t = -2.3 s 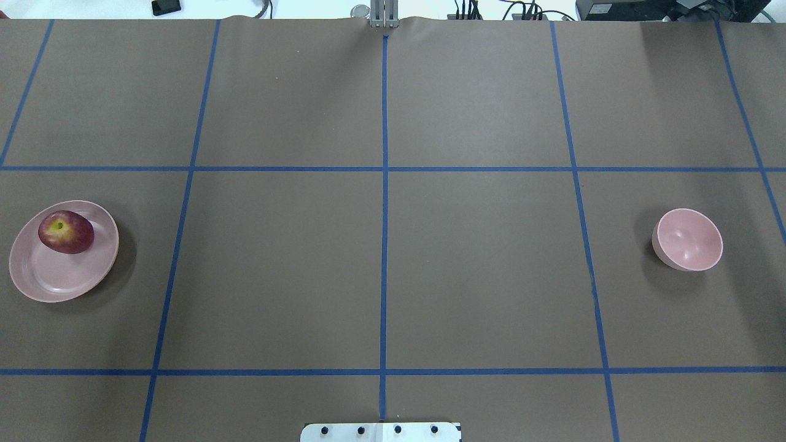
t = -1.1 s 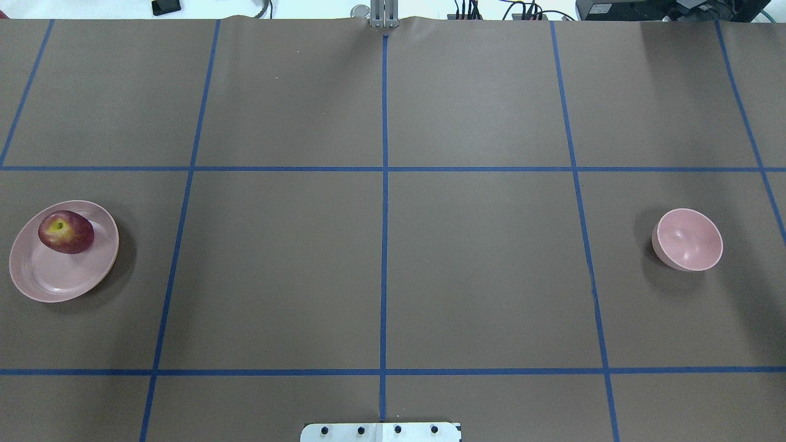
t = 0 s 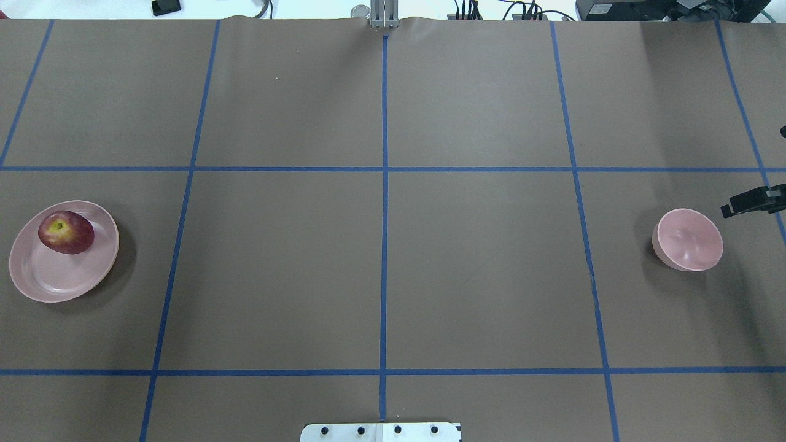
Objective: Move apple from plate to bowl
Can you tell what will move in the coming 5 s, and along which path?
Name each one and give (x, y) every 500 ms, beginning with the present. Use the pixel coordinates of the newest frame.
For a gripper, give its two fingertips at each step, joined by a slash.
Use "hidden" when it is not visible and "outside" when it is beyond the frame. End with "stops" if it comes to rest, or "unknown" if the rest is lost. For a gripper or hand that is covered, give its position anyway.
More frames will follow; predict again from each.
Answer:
pink bowl: (688, 239) (689, 238) (691, 236) (688, 235) (603, 197) (509, 196) (415, 209) (388, 220) (381, 230) stops
robot's right gripper: (724, 213)/(765, 208) (706, 232)/(737, 230) (707, 234)/(716, 233) (701, 231)/(702, 230) (629, 198)/(631, 198) (526, 186)/(528, 186) (440, 209)/(442, 210) (404, 233)/(406, 233) (402, 237)/(411, 238) (389, 225)/(426, 231) (440, 153)/(488, 161)

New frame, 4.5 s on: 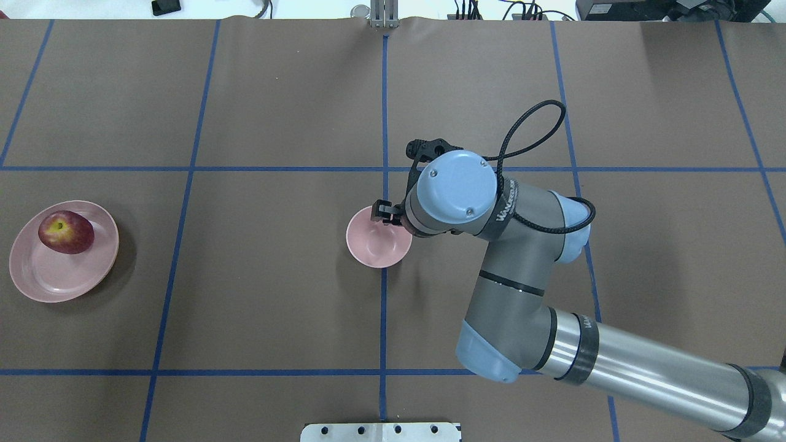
red apple: (66, 232) (66, 232) (66, 232) (66, 232) (66, 232) (66, 232) (66, 232) (66, 232) (64, 231) (68, 231) (135, 219)
robot's left gripper: outside outside outside outside outside/(20, 203) (34, 206)/(72, 223) (43, 213)/(82, 230) (46, 221)/(84, 237) (52, 226)/(89, 242) (60, 227)/(91, 242) (88, 211)/(123, 222)
robot's right gripper: (389, 221)/(429, 228) (449, 146)/(497, 154) (616, 108)/(664, 101) outside outside outside stops

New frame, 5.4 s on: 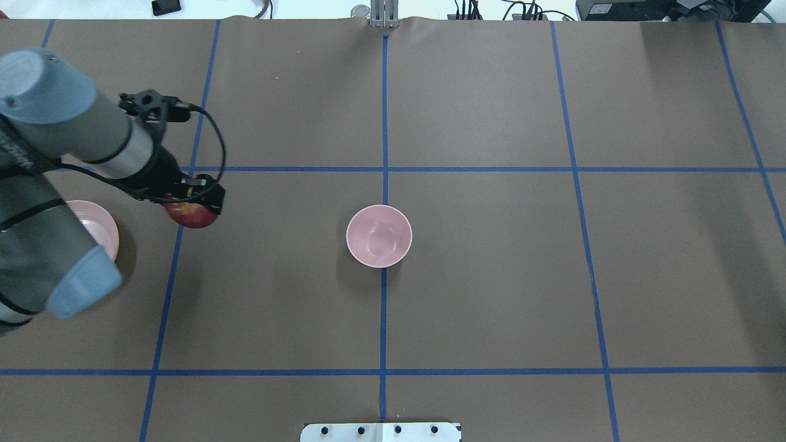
red apple: (192, 209) (297, 217) (372, 223) (376, 227) (379, 233) stops
robot's left gripper: (173, 205)/(213, 209) (306, 228)/(350, 225) (354, 223)/(395, 218) (359, 230)/(399, 226) (359, 238)/(403, 234) (359, 237)/(407, 232) (295, 219)/(344, 220) (153, 190)/(205, 195) outside/(32, 198) outside outside

